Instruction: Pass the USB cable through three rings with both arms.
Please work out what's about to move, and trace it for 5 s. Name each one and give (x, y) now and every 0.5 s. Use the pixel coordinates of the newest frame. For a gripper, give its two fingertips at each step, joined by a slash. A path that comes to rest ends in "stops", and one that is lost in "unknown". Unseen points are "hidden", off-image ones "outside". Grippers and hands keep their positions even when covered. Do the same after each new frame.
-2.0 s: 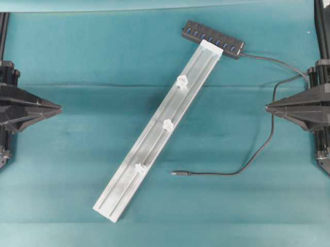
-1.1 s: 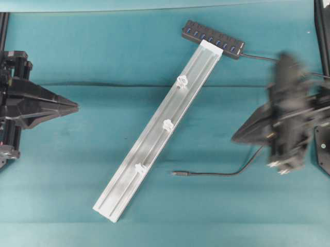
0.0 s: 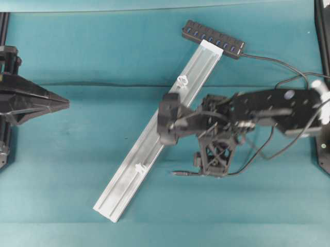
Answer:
black USB cable: (271, 116) (271, 116) (271, 116) (271, 116) (271, 116) (271, 117) (273, 101) (274, 86) (277, 64) (283, 55) (285, 54)
robot's left gripper: (65, 103)/(65, 103) (63, 102)/(63, 102) (64, 102)/(64, 102) (64, 102)/(64, 102) (64, 102)/(64, 102) (62, 101)/(62, 101) (62, 102)/(62, 102) (61, 102)/(61, 102) (59, 98)/(59, 98) (65, 98)/(65, 98) (79, 102)/(79, 102)
robot's right gripper: (197, 165)/(198, 133) (196, 182)/(198, 152) (196, 188)/(198, 159) (197, 189)/(198, 162) (197, 183)/(198, 166) (198, 179)/(198, 175) (201, 175)/(201, 170) (208, 118)/(207, 113) (214, 69)/(212, 65) (219, 50)/(216, 46) (226, 39)/(224, 35)

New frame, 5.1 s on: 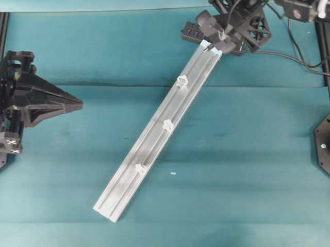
black USB cable: (285, 54) (283, 54) (281, 55) (279, 56) (274, 58) (271, 59) stops
robot's left gripper: (80, 101)/(80, 101) (85, 99)/(85, 99) (88, 95)/(87, 106) (89, 92)/(88, 103) (91, 91)/(90, 102) (106, 84)/(107, 103) (120, 67)/(132, 93) (148, 71)/(163, 94) (164, 77)/(179, 99) (168, 76)/(184, 97) (169, 73)/(185, 94)
robot's right gripper: (225, 38)/(222, 34) (217, 49)/(214, 46) (208, 59)/(205, 56) (201, 69)/(198, 66) (192, 75)/(189, 72) (188, 79)/(185, 76) stops

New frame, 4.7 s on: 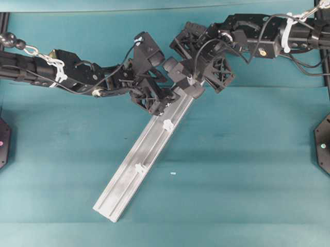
robot's left gripper: (168, 76)/(183, 97) (171, 71)/(187, 92) (172, 72)/(186, 91) (179, 84)/(181, 87) (180, 84)/(181, 86) (180, 85)/(182, 87) (173, 86)/(175, 88) (166, 88)/(168, 89) (168, 87)/(170, 87) (169, 90)/(171, 91) (169, 91)/(171, 92)
robot's right gripper: (188, 79)/(185, 76) (188, 79)/(185, 76) (187, 80)/(184, 77) (187, 80)/(185, 77) (185, 77)/(182, 73) (197, 90)/(182, 64) (197, 83)/(185, 54) (195, 92)/(182, 67) (185, 91)/(175, 66) (180, 90)/(172, 72) (177, 84)/(175, 80)

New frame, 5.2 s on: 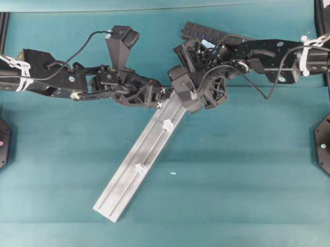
black USB cable: (266, 60) (265, 61) (264, 62) (262, 63) (261, 63) (261, 63) (261, 63) (260, 64) (259, 66) (257, 69) (255, 72)
robot's left gripper: (169, 91)/(171, 92) (167, 93)/(169, 94) (155, 92)/(172, 102) (130, 94)/(147, 103) (115, 90)/(131, 100) (115, 88)/(129, 97) (114, 87)/(129, 97) (114, 88)/(129, 97) (114, 87)/(129, 97) (114, 91)/(129, 101) (108, 113)/(122, 128)
robot's right gripper: (177, 85)/(176, 81) (177, 86)/(175, 83) (179, 88)/(176, 85) (183, 91)/(180, 89) (184, 95)/(181, 92) (184, 96)/(181, 94) (186, 96)/(182, 93) (185, 97)/(182, 95) (180, 108)/(177, 106) (173, 116)/(170, 114) (171, 122)/(168, 120)

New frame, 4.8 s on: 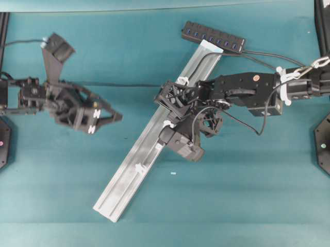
robot's left gripper: (110, 103)/(124, 115) (122, 110)/(132, 124) (144, 121)/(154, 141) (151, 124)/(164, 143) (156, 128)/(170, 147) (164, 134)/(167, 139) (164, 135)/(167, 139) (156, 140)/(158, 142) (151, 142)/(153, 144) stops
robot's right gripper: (171, 122)/(168, 120) (171, 122)/(168, 120) (171, 122)/(168, 119) (170, 121)/(167, 118) (170, 120)/(167, 117) (170, 120)/(167, 117) (169, 120)/(166, 117) (183, 129)/(162, 106) (174, 140)/(154, 119) (168, 138)/(153, 123) (157, 130)/(154, 127)

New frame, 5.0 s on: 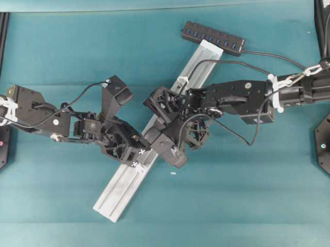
black USB cable: (255, 74) (255, 74) (253, 76) (252, 77) (249, 80) (246, 82) (243, 84) stops
robot's left gripper: (152, 142)/(153, 144) (150, 134)/(161, 145) (119, 137)/(133, 156) (106, 147)/(116, 169) (104, 148)/(113, 171) (103, 148)/(112, 171) (103, 148)/(112, 171) (103, 155)/(111, 178) (123, 171)/(132, 193) (130, 166)/(142, 186) (139, 171)/(145, 181)
robot's right gripper: (157, 130)/(153, 127) (158, 130)/(155, 127) (158, 138)/(155, 136) (159, 141)/(155, 138) (153, 145)/(150, 143) (147, 153)/(143, 151) (146, 162)/(142, 159) (143, 166)/(140, 163) stops

